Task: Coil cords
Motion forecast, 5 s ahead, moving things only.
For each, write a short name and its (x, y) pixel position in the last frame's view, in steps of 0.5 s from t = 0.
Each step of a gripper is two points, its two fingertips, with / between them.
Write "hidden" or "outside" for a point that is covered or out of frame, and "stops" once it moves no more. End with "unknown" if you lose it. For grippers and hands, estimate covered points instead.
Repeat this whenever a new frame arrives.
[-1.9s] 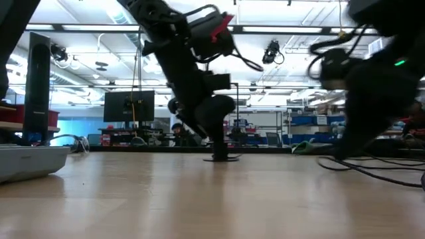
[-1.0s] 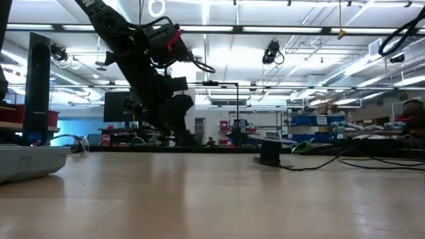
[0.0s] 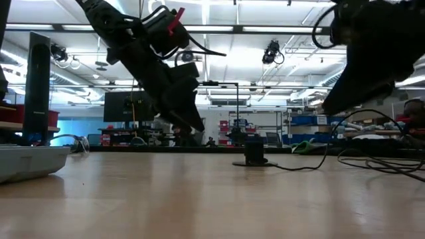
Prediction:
robot's left gripper: (191, 131)/(203, 130) (195, 123)/(202, 123) (155, 97)/(149, 87) (136, 92)/(128, 80) (117, 74)/(101, 57) (117, 55)/(99, 35) (117, 46)/(97, 21) (113, 58)/(91, 39) (115, 63)/(91, 44) (113, 68)/(91, 51) (104, 61)/(103, 61)
robot's right gripper: (323, 110)/(326, 115) (328, 95)/(321, 96) (307, 107)/(303, 111) (324, 97)/(317, 105) (328, 100)/(321, 107) stops

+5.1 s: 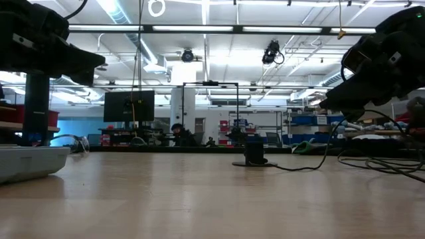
robot's right gripper: (326, 97)/(320, 106) (326, 84)/(318, 91) (332, 74)/(326, 80) (339, 70)/(332, 75) (340, 67)/(333, 74) (345, 77)/(336, 83) (350, 134)/(341, 135) (351, 141)/(342, 142) stops

